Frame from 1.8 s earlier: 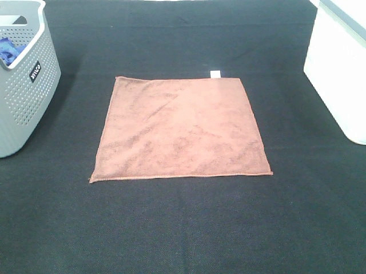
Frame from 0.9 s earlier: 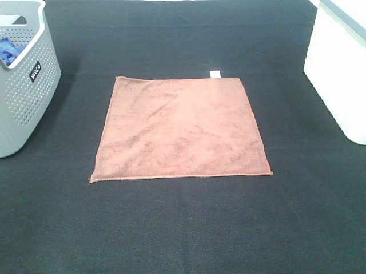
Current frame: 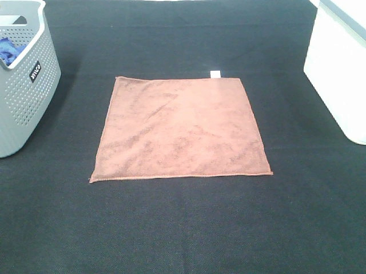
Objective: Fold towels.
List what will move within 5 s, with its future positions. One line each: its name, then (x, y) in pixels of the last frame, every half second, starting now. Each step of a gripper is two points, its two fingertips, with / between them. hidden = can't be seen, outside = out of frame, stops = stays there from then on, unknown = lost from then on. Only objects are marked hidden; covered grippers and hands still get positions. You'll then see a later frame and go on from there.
left gripper: outside outside outside outside outside outside outside (74, 152)/(52, 166) (91, 151)/(68, 166) (110, 152)/(85, 166) (131, 155)/(105, 167)
right gripper: outside outside outside outside outside outside outside (285, 127)/(321, 136) (276, 130)/(305, 143) (260, 136)/(285, 150) (240, 145)/(262, 154)

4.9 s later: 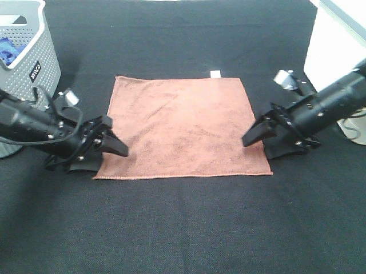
orange towel: (181, 130) (183, 129) (183, 133) (180, 144) (179, 137) (178, 121) (177, 115) (177, 112) (177, 112) (177, 112) (174, 112)
left gripper: (128, 154)/(100, 168) (131, 160)/(114, 166) (116, 174)/(113, 174) (103, 188)/(99, 188) (103, 165)/(99, 166) (108, 124)/(104, 125) (114, 103)/(111, 105) (121, 97)/(113, 101) (121, 97)/(93, 108) (125, 102)/(105, 113) (119, 109)/(115, 109)
right gripper: (244, 144)/(268, 156) (238, 149)/(252, 153) (250, 161)/(254, 160) (259, 177)/(263, 177) (258, 151)/(262, 152) (248, 108)/(251, 109) (242, 94)/(245, 95) (242, 93)/(250, 96) (248, 95)/(277, 103) (259, 97)/(289, 106) (259, 97)/(288, 107)

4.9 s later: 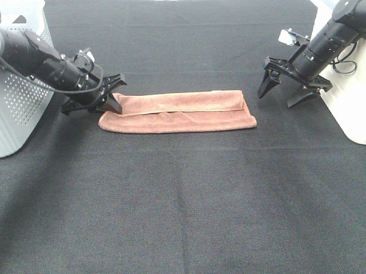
orange towel: (177, 112) (155, 106) (151, 105) (173, 109) (181, 114) (184, 113) (185, 112) (185, 113) (185, 114) (192, 113) (199, 113)
left gripper: (122, 112)/(118, 112) (98, 87)/(94, 88) (112, 65)/(109, 66) (174, 80)/(170, 81) (199, 97)/(192, 99) (222, 82)/(198, 94) (213, 50)/(188, 67) (185, 28)/(162, 47) (162, 29)/(140, 48) (158, 29)/(137, 48) (158, 28)/(136, 48)
right gripper: (259, 97)/(288, 107) (259, 97)/(288, 107) (259, 98)/(288, 107) (259, 98)/(288, 107) (259, 98)/(288, 107) (258, 94)/(287, 104) (238, 83)/(265, 97) (203, 82)/(229, 97) (172, 95)/(196, 108) (186, 97)/(209, 109) (207, 97)/(230, 109)

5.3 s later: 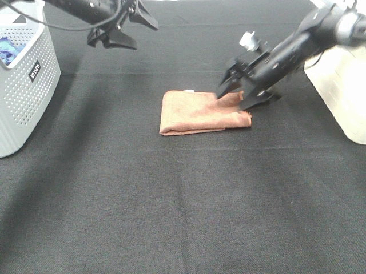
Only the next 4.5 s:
right gripper: (218, 96)/(241, 108) (238, 63)/(271, 68) (257, 33)/(298, 31) outside outside outside outside outside outside outside

